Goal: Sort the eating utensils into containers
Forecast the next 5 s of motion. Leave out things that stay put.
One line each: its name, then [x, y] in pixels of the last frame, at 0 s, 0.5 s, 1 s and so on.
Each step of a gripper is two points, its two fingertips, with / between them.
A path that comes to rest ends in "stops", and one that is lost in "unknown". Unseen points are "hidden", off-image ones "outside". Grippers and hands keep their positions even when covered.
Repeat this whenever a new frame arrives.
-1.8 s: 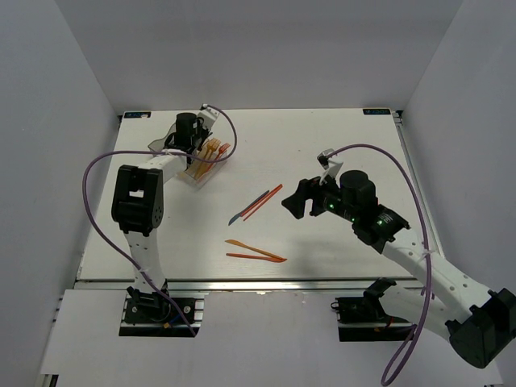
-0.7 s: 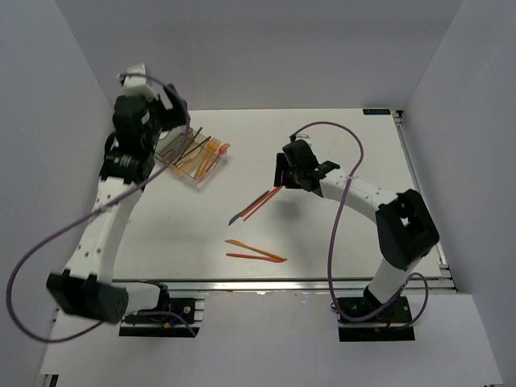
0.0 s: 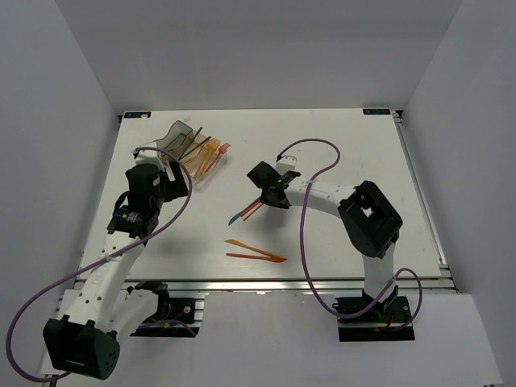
red-orange chopstick: [263, 203] [263, 203] [266, 205] [278, 206] [289, 211] [262, 197] [255, 202] hidden hidden hidden hidden
robot's left gripper: [154, 185]/[182, 179] [157, 183]/[184, 178] [159, 183]/[186, 178] [161, 183]/[188, 179] [202, 182]/[221, 178] [240, 180]/[254, 178] [253, 176]/[253, 176] [212, 113]/[212, 113] [197, 111]/[197, 111] [195, 122]/[195, 122] [194, 127]/[200, 131]
robot's right gripper: [270, 199]/[282, 202] [263, 198]/[274, 200] [266, 200]/[276, 202] [281, 200]/[281, 200] [289, 205]/[289, 205] [259, 189]/[259, 189] [251, 195]/[253, 194] [290, 188]/[310, 190] [294, 199]/[315, 198] [292, 201]/[313, 199] [290, 204]/[311, 202]

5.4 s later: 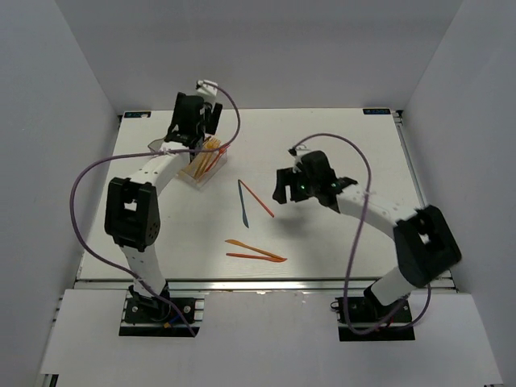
red-orange chopstick: [257, 198] [257, 198] [259, 197] [263, 194] [243, 183] [239, 181] hidden hidden hidden hidden [194, 148]
robot's left gripper: [183, 111]/[207, 118] [161, 142]/[190, 135] [166, 177]/[193, 173] [210, 181]/[228, 176] [237, 172]/[246, 169] [238, 152]/[238, 152] [201, 118]/[201, 118] [192, 117]/[192, 117] [193, 137]/[196, 138] [183, 126]/[204, 136] [170, 115]/[199, 108]
robot's right gripper: [273, 197]/[292, 192] [258, 206]/[268, 200] [267, 206]/[267, 205] [268, 206]/[268, 206] [248, 198]/[248, 198] [250, 191]/[265, 188] [277, 196]/[296, 193] [282, 203]/[301, 198] [282, 205]/[302, 199] [283, 206]/[304, 200] [255, 234]/[264, 225]

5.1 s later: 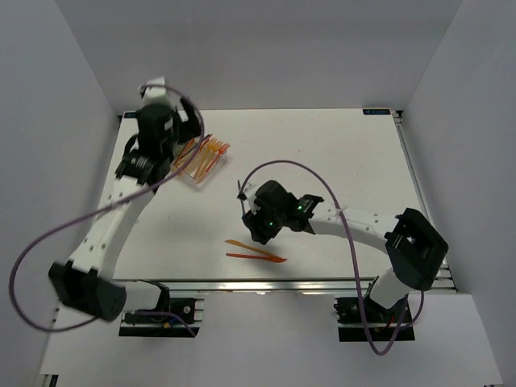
yellow-orange plastic knife: [254, 249] [254, 249] [255, 241] [261, 211] [252, 197] [241, 166] hidden hidden hidden hidden [173, 136]
robot's left gripper: [168, 124]/[196, 117] [163, 188]/[190, 184] [165, 188]/[193, 184] [207, 189]/[225, 185] [247, 184]/[258, 183] [246, 162]/[246, 162] [183, 93]/[183, 93] [180, 110]/[180, 110] [171, 121]/[179, 126] [158, 102]/[182, 109] [134, 111]/[161, 101]
robot's right gripper: [254, 237]/[262, 228] [257, 252]/[261, 246] [257, 245]/[257, 244] [265, 207]/[265, 207] [250, 196]/[250, 196] [252, 196]/[269, 191] [280, 205]/[298, 201] [283, 216]/[302, 210] [283, 218]/[301, 212] [272, 224]/[289, 214] [252, 258]/[258, 241]

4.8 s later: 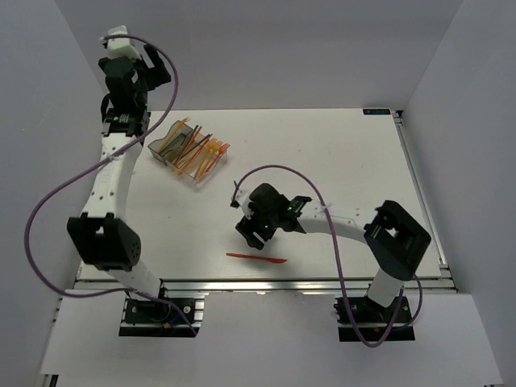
red-orange plastic knife: [257, 258] [257, 252] [255, 234] [246, 209] [240, 200] [236, 182] hidden hidden hidden hidden [175, 141]
robot's left gripper: [133, 70]/[161, 62] [145, 161]/[171, 152] [176, 172]/[197, 168] [215, 178]/[228, 178] [232, 179]/[240, 178] [228, 141]/[228, 141] [182, 96]/[182, 96] [178, 106]/[178, 106] [176, 116]/[178, 117] [171, 114]/[182, 119] [156, 92]/[181, 95]
robot's right gripper: [249, 244]/[259, 227] [251, 253]/[253, 249] [249, 236]/[249, 236] [243, 198]/[243, 198] [237, 196]/[237, 196] [252, 191]/[269, 185] [276, 198]/[295, 193] [275, 209]/[294, 203] [274, 211]/[293, 205] [270, 209]/[289, 204] [252, 199]/[270, 194]

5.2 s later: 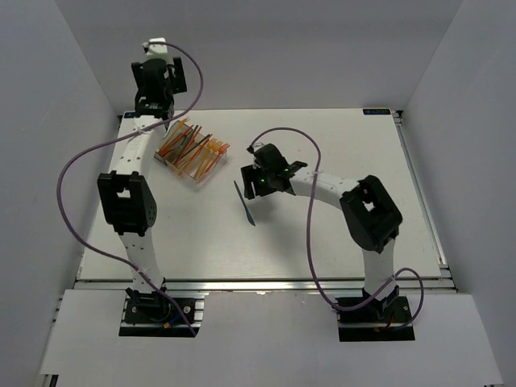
blue plastic knife: [244, 204] [249, 208] [263, 221] [259, 205] [253, 199] [249, 198] hidden hidden hidden hidden hidden
robot's left gripper: [147, 80]/[174, 77] [139, 127]/[165, 114] [171, 155]/[193, 148] [240, 176]/[253, 176] [248, 171]/[251, 171] [233, 120]/[233, 120] [204, 94]/[204, 94] [179, 98]/[179, 98] [177, 107]/[177, 107] [172, 108]/[181, 112] [161, 102]/[185, 107]
robot's right gripper: [245, 195]/[260, 190] [234, 196]/[241, 193] [255, 209]/[255, 209] [252, 184]/[252, 184] [246, 190]/[246, 190] [270, 181]/[289, 178] [291, 201]/[313, 197] [281, 209]/[302, 203] [278, 210]/[298, 203] stops

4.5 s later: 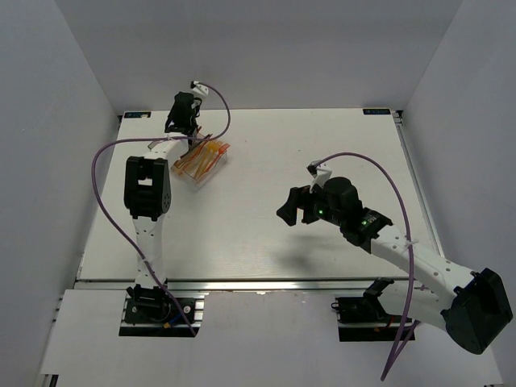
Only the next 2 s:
robot's left gripper: [173, 108]/[181, 112] [163, 104]/[186, 110] [138, 95]/[166, 85] [125, 196]/[152, 184] [125, 203]/[151, 189]
robot's right gripper: [277, 211]/[297, 205] [276, 210]/[296, 203] [298, 190]/[324, 187] [340, 194]/[369, 193] [336, 210]/[364, 209]

